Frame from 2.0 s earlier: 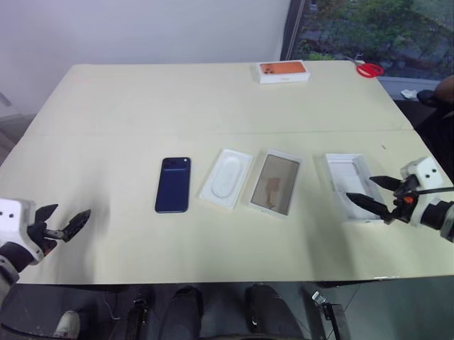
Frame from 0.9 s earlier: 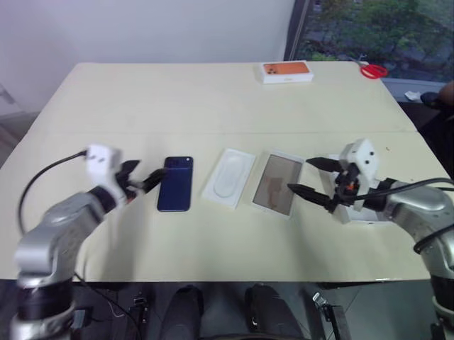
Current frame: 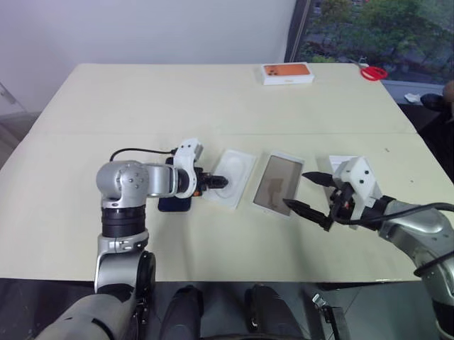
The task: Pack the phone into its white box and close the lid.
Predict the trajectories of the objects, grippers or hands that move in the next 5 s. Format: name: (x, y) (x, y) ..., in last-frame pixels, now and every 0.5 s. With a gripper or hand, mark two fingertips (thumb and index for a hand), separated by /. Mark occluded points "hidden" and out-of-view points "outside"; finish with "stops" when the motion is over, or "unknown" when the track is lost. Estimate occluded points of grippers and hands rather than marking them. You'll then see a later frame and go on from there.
white molded insert tray: (228, 178) (223, 164) (274, 163) (280, 177) (280, 182) (278, 182) (279, 183) (279, 182) (279, 181) (284, 187) (282, 189)
white box base with brown interior: (277, 183) (277, 183) (277, 183) (279, 184) (279, 184) (278, 184) (278, 184) (279, 184) (279, 183) (284, 188) (282, 191)
left gripper: (221, 183)/(228, 181) (209, 171)/(211, 169) (255, 167)/(257, 166) (263, 179)/(264, 178) (263, 182)/(276, 181) (236, 178)/(253, 184) (196, 173)/(215, 191) (202, 182)/(216, 207) (204, 187)/(216, 215) (196, 187)/(210, 214) (143, 169)/(165, 181)
right gripper: (302, 174)/(282, 200) (301, 174)/(282, 200) (316, 167)/(295, 191) (327, 175)/(305, 197) (329, 176)/(307, 198) (309, 175)/(294, 190) (278, 178)/(275, 181) (276, 176)/(274, 179) (277, 176)/(277, 180) (273, 202)/(271, 206) (241, 172)/(238, 178)
human hand: outside (428, 141)/(431, 147) (426, 145)/(433, 155) (429, 148)/(434, 156) (441, 147)/(445, 154) (434, 142)/(447, 147) (424, 139)/(448, 140) (430, 136)/(449, 129) (438, 137)/(452, 121) (410, 120)/(416, 130) (408, 119)/(414, 128)

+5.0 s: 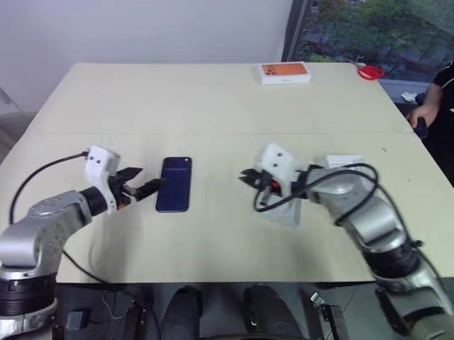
white molded insert tray: (282, 189) (285, 189) (287, 189) (287, 189) (287, 189) (290, 190) (295, 192) (293, 192) (292, 192) (292, 192) hidden
dark blue phone: (174, 185) (176, 184) (178, 183) (180, 178) (179, 178) (210, 166) (261, 157) (280, 172) (290, 184) (291, 189) (292, 192)
white box base with brown interior: (282, 191) (285, 191) (287, 191) (287, 191) (287, 191) (290, 192) stops
white box lid with blue phone picture: (357, 188) (357, 188) (357, 188) (357, 188) (357, 188) (362, 192) (368, 196) stops
left gripper: (143, 169)/(165, 181) (158, 181)/(176, 183) (169, 186)/(185, 183) (177, 187)/(194, 183) (181, 191)/(188, 189) (213, 182)/(215, 181) (267, 174)/(269, 173) (283, 186)/(286, 185) (290, 193)/(304, 191) (279, 187)/(297, 185) (254, 171)/(262, 173)
right gripper: (241, 172)/(238, 178) (208, 185)/(206, 189) (191, 191)/(190, 194) (189, 191)/(188, 194) (191, 191)/(190, 194) (230, 181)/(228, 184) (296, 173)/(293, 178) (330, 187)/(326, 191) (347, 194)/(344, 198) (339, 189)/(336, 193) (329, 185)/(326, 189)
human hand: (408, 119)/(414, 128) (410, 121)/(417, 130) (412, 121)/(418, 131) (413, 122)/(419, 131) (413, 121)/(419, 130) (418, 123)/(424, 132) (426, 126)/(432, 135) (423, 125)/(429, 134) stops

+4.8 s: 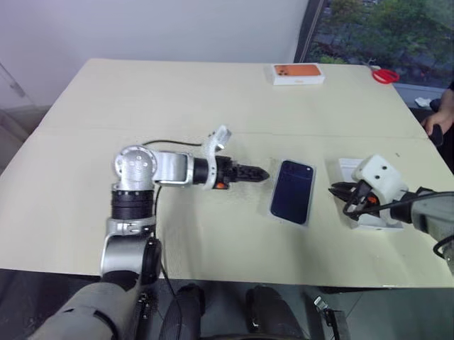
dark blue phone: (292, 192) (292, 192) (292, 192) (296, 193) (299, 195) (304, 195) (304, 195) (304, 195) (301, 195) (302, 195) (305, 196)
white box base with brown interior: (292, 194) (292, 194) (292, 194) (296, 195) (300, 196) (304, 197) (304, 197) (304, 197) (302, 196) (303, 197) (306, 197)
white box lid with blue phone picture: (367, 193) (367, 193) (367, 193) (367, 193) (367, 193) (367, 193) (367, 193) (367, 193) (355, 173) (298, 162) (269, 173)
left gripper: (261, 176)/(270, 176) (244, 163)/(250, 170) (258, 197)/(260, 200) (271, 206)/(273, 209) (276, 211)/(278, 214) (282, 215)/(284, 218) (248, 188)/(249, 191) (244, 193)/(245, 196) (244, 194)/(245, 196) (238, 182)/(239, 184) (233, 177)/(234, 179)
right gripper: (331, 185)/(328, 189) (326, 186)/(323, 190) (320, 203)/(319, 205) (317, 208)/(316, 211) (322, 209)/(321, 212) (328, 209)/(326, 212) (350, 172)/(338, 182) (342, 193)/(337, 193) (338, 177)/(334, 176) (288, 168)/(284, 167) (261, 173)/(257, 171)

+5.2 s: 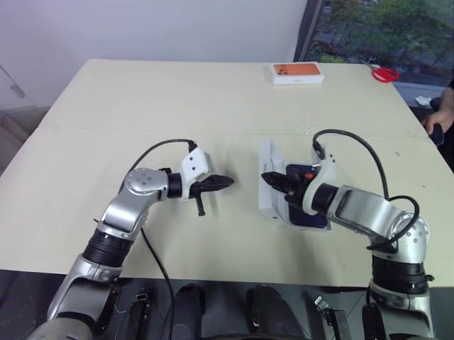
white box lid with blue phone picture: (272, 181) (282, 184) (294, 187) (297, 184) (301, 184) (301, 188) (309, 190) (311, 193) stops
left gripper: (233, 179)/(234, 182) (270, 187)/(271, 190) (273, 183)/(275, 185) (251, 177)/(253, 180) (271, 192)/(272, 195) (281, 205)/(283, 208) (287, 204)/(288, 207) (287, 203)/(288, 206) (286, 206)/(287, 208) (287, 215)/(289, 217) (283, 195)/(285, 198)
right gripper: (265, 177)/(261, 175) (306, 171)/(288, 159) (339, 157)/(324, 158) (338, 160)/(336, 177) (327, 182)/(326, 188) (328, 194)/(327, 198) (336, 201)/(335, 204) (337, 205)/(335, 208) (335, 211)/(334, 214) (340, 214)/(338, 217) (343, 202)/(340, 205)
human hand: (423, 124)/(430, 134) (421, 122)/(428, 132) (421, 122)/(427, 132) (422, 123)/(429, 132) (423, 123)/(430, 132) (423, 123)/(430, 133) (423, 123)/(430, 133) (420, 120)/(442, 134) (418, 117)/(437, 144) stops

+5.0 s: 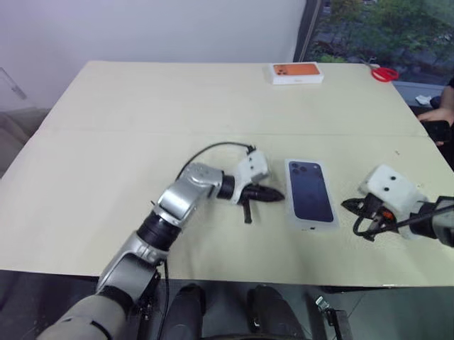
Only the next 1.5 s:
left gripper: (283, 195)/(285, 198) (295, 179)/(297, 182) (259, 178)/(260, 181) (170, 165)/(172, 167)
right gripper: (343, 202)/(340, 205) (325, 216)/(324, 218) (323, 206)/(321, 208) (319, 164)/(318, 166)

